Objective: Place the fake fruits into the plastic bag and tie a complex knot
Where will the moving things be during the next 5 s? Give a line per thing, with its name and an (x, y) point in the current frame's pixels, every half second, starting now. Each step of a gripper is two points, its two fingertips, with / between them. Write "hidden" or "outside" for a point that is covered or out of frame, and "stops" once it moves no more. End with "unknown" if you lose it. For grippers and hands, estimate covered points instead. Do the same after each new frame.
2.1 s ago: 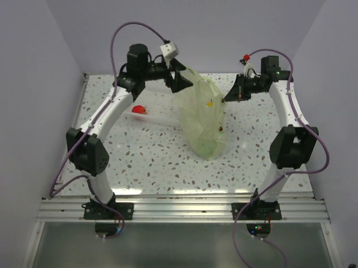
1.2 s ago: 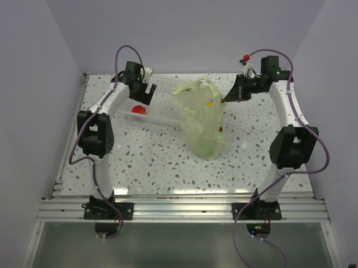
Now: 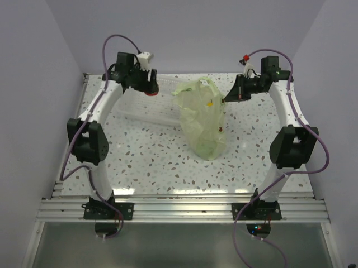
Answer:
red fake fruit: (152, 89) (189, 71) (199, 88) (196, 103) hidden hidden hidden hidden (195, 119) stops
light green plastic bag: (202, 117) (202, 117) (204, 119) (204, 119) (202, 117) (203, 116) (204, 116) (205, 115) (208, 122) stops
robot's left gripper: (146, 87)/(158, 90) (184, 65)/(193, 77) (195, 82)/(203, 93) (194, 90)/(204, 101) (186, 77)/(198, 92) (165, 86)/(174, 104) (180, 91)/(183, 108) (184, 97)/(184, 97) (187, 110)/(187, 110) (190, 108)/(190, 108) (190, 106)/(190, 106)
robot's right gripper: (224, 100)/(224, 100) (224, 100)/(224, 100) (224, 100)/(224, 100) (224, 100)/(224, 100) (224, 100)/(224, 100) (224, 95)/(224, 95) (225, 95)/(225, 95) (226, 93)/(226, 93) (220, 79)/(233, 76) (231, 93)/(247, 79) (208, 108)/(217, 92)

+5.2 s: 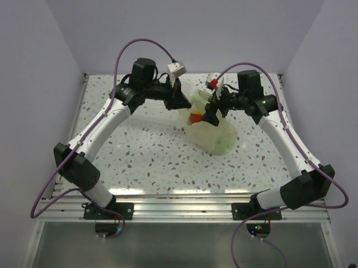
red fake fruit: (196, 118) (196, 123) (194, 133) (194, 131) (193, 129) (192, 130) (192, 130) (192, 132) stops
light green plastic bag: (209, 125) (208, 129) (207, 136) (205, 136) stops
robot's left gripper: (191, 105)/(191, 105) (187, 98)/(187, 98) (191, 85)/(191, 85) (196, 86)/(196, 86) (195, 100)/(195, 100) (198, 107)/(199, 108) (183, 97)/(188, 109) (182, 105)/(184, 120) (188, 114)/(188, 118) (188, 120)/(188, 120) (186, 123)/(186, 123)
robot's right gripper: (201, 118)/(208, 100) (205, 111)/(206, 108) (196, 124)/(196, 124) (191, 126)/(191, 126) (191, 122)/(191, 122) (191, 129)/(191, 129) (194, 129)/(194, 129) (192, 132)/(192, 132) (192, 133)/(193, 133) (198, 122)/(201, 111) (190, 100)/(197, 87)

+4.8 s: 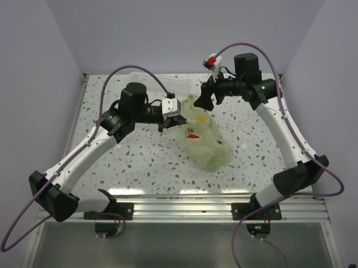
robot's left gripper: (187, 121)/(187, 121) (184, 122)/(184, 122) (171, 111)/(171, 111) (176, 98)/(176, 98) (199, 96)/(200, 96) (206, 107)/(206, 107) (207, 109)/(207, 109) (209, 111)/(209, 111) (197, 102)/(200, 109) (192, 113)/(195, 122) (201, 119)/(204, 127)
robot's right gripper: (194, 104)/(202, 91) (184, 100)/(186, 96) (194, 105)/(194, 105) (202, 112)/(202, 112) (200, 119)/(200, 119) (204, 120)/(206, 115) (204, 118)/(207, 111) (204, 117)/(205, 117) (202, 118)/(202, 118) (204, 114)/(204, 114) (204, 118)/(204, 118)

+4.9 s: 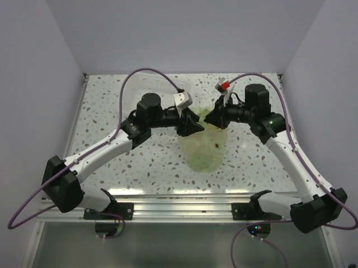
light green plastic bag: (203, 139) (203, 139) (203, 138) (203, 138) (203, 137) (204, 139) (206, 143) (207, 145) (208, 146) (213, 150) (215, 150)
robot's left gripper: (201, 120)/(204, 128) (203, 120)/(203, 120) (204, 121)/(204, 121) (204, 121)/(204, 121) (203, 123)/(203, 123) (192, 121)/(192, 121) (185, 110)/(185, 110) (196, 116)/(196, 116) (204, 133)/(204, 133) (212, 135)/(212, 135) (211, 134)/(211, 134)
robot's right gripper: (204, 118)/(204, 118) (205, 122)/(206, 120) (212, 116)/(218, 108) (203, 105)/(210, 94) (191, 108)/(197, 98) (204, 105)/(204, 105) (206, 111)/(206, 111) (206, 112)/(206, 112) (205, 112)/(205, 111) (207, 115)/(210, 107) (232, 113)/(235, 109)

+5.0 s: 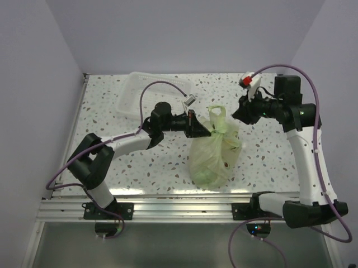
robot's left gripper: (211, 134)/(211, 134) (212, 132)/(212, 132) (212, 132)/(212, 132) (213, 133)/(213, 133) (216, 133)/(216, 133) (219, 135)/(219, 135) (223, 138)/(223, 138) (222, 138)/(222, 138) (221, 133)/(221, 133) (218, 130)/(218, 130) (217, 130)/(217, 130)
robot's right gripper: (233, 115)/(235, 112) (231, 142)/(231, 142) (227, 132)/(227, 132) (221, 133)/(222, 133) (214, 136)/(217, 133) (214, 140)/(219, 135) (223, 138)/(228, 132) (234, 138)/(236, 136) (233, 145)/(233, 145) (230, 132)/(230, 132) (221, 133)/(222, 133)

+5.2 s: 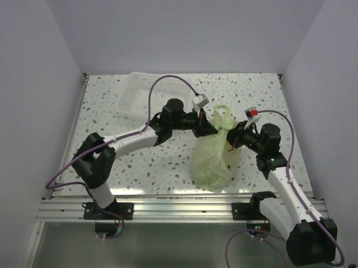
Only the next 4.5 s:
robot's left gripper: (217, 131)/(217, 131) (213, 126)/(213, 126) (217, 135)/(217, 135) (224, 141)/(224, 141) (223, 138)/(223, 138) (223, 138)/(223, 138) (222, 138)/(222, 138) (222, 139)/(222, 139) (218, 130)/(218, 130) (210, 134)/(210, 134)
robot's right gripper: (222, 133)/(222, 132) (216, 134)/(217, 134) (214, 133)/(215, 132) (218, 136)/(220, 132) (233, 133)/(235, 132) (231, 142)/(232, 142) (231, 139)/(231, 139) (219, 140)/(221, 138) (216, 142)/(220, 138) (216, 142)/(219, 138)

